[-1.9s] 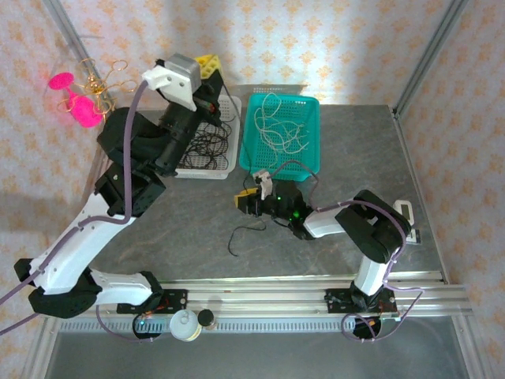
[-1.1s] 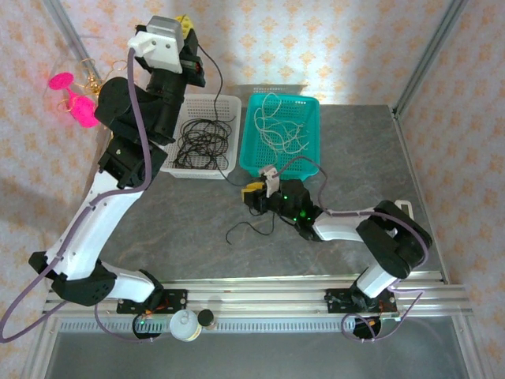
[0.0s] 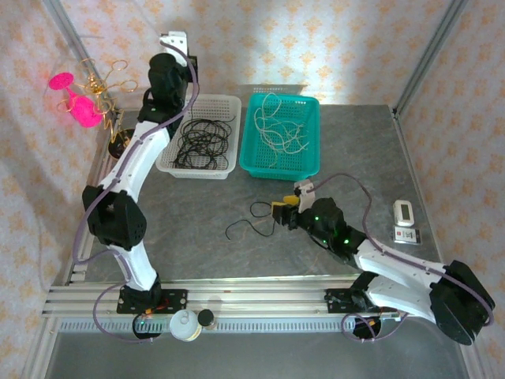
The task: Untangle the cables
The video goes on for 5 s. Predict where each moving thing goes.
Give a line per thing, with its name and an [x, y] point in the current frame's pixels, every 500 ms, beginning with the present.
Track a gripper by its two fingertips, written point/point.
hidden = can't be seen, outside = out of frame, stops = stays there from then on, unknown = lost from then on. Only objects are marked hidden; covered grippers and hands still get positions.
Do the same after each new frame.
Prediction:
black cable: [256, 220] [256, 220] [256, 220] [256, 220] [256, 220] [257, 219] [251, 199] [247, 187] [248, 193] [254, 199] [259, 205]
robot's left gripper: [179, 46]/[179, 46] [187, 102]/[203, 102] [176, 127]/[200, 124] [211, 217]/[227, 214] [223, 239]/[234, 236] [229, 230]/[229, 230] [232, 195]/[232, 195] [229, 173]/[229, 173] [238, 184]/[238, 184] [242, 191]/[242, 191] [246, 188]/[246, 188]
robot's right gripper: [273, 204]/[284, 199] [277, 215]/[289, 212] [276, 215]/[288, 213] [278, 209]/[290, 208] [282, 212]/[295, 211] [282, 210]/[295, 209] [289, 191]/[301, 191] [278, 197]/[287, 193] [265, 198]/[272, 194] [263, 223]/[270, 221] [263, 227]/[268, 227]

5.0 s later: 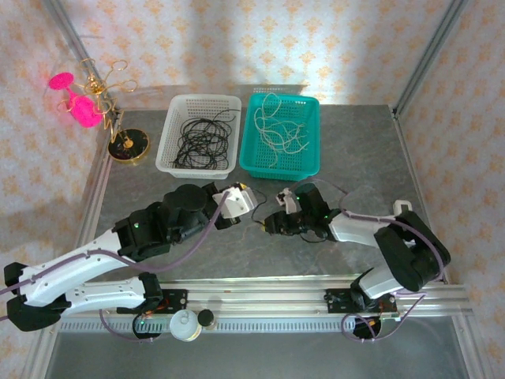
black cable: [259, 205] [268, 197] [280, 185] [297, 159] [308, 154] [286, 211] [275, 194] [256, 149] [236, 130] [216, 136] [196, 142]
robot's left gripper: [246, 189]/[246, 189] [255, 180]/[255, 180] [235, 178]/[235, 178] [235, 205]/[235, 205] [246, 219]/[246, 219] [247, 225]/[247, 225] [251, 208]/[251, 208] [239, 123]/[239, 123] [188, 55]/[188, 55] [185, 83]/[185, 83] [187, 124]/[201, 125]
robot's right gripper: [262, 227]/[268, 228] [272, 209]/[273, 209] [310, 190]/[310, 190] [348, 126]/[348, 127] [356, 108]/[356, 108] [373, 96]/[373, 97] [374, 97]/[373, 101] [365, 121]/[366, 128] [362, 137]/[366, 144] [367, 168]/[374, 176] [368, 190]/[377, 196]

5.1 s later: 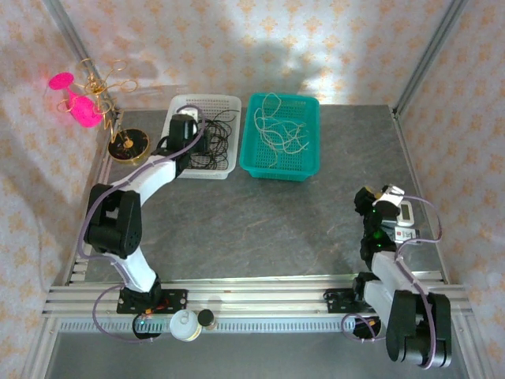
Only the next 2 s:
robot's left gripper: [184, 131]/[202, 132] [156, 160]/[185, 157] [153, 169]/[182, 166] [153, 182]/[181, 179] [142, 189]/[171, 184]
robot's right gripper: [366, 188]/[377, 194] [355, 180]/[369, 184] [337, 169]/[366, 170] [331, 174]/[358, 173] [332, 174]/[358, 174]

